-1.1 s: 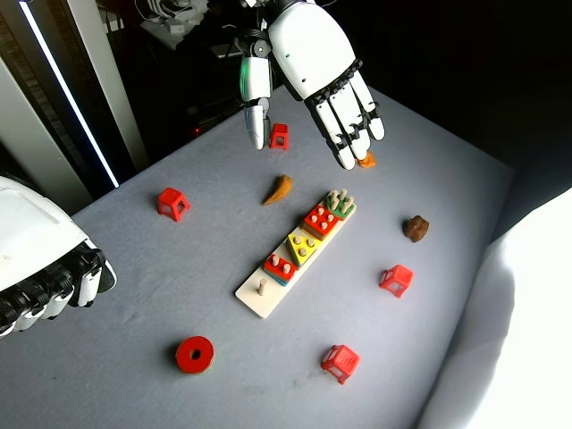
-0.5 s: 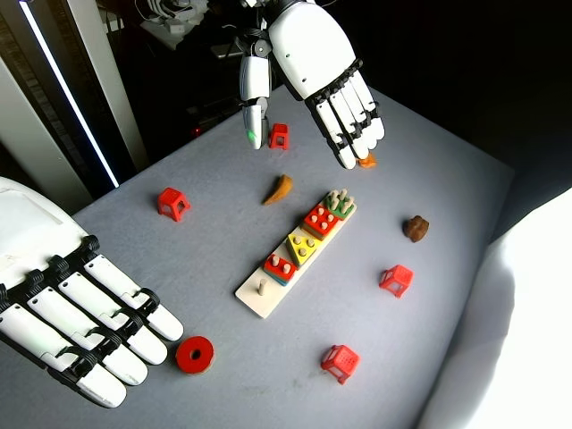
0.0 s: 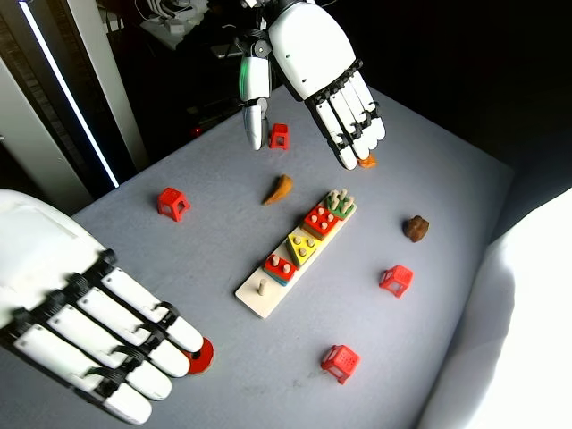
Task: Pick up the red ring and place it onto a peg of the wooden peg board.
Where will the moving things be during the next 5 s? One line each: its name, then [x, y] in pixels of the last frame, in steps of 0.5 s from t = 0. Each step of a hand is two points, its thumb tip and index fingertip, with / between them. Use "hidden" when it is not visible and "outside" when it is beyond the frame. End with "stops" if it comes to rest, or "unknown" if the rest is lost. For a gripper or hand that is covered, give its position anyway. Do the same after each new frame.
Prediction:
left robot hand: [112, 308]/[199, 346] [150, 321]/[238, 360] [169, 330]/[250, 362] [171, 337]/[245, 363] [175, 340]/[249, 367] [179, 344]/[252, 371] [187, 341]/[245, 362] [195, 337]/[238, 354] [215, 320]/[245, 332] [256, 275]/[286, 283] [269, 258]/[300, 263]

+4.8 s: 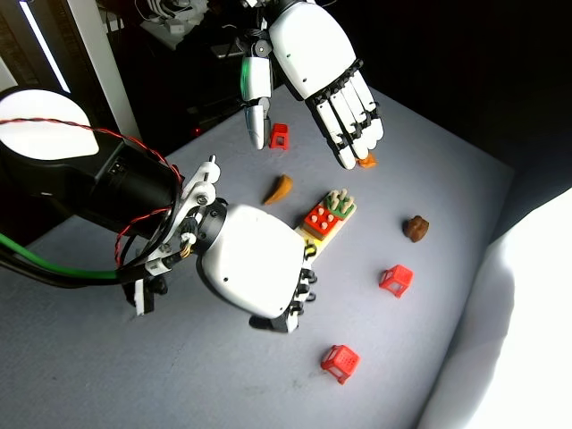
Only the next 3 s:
left robot hand: [271, 259]/[302, 265] [267, 257]/[298, 261] [265, 257]/[296, 261] [261, 263]/[292, 268] [237, 272]/[275, 282] [203, 281]/[252, 299] [168, 289]/[230, 316]

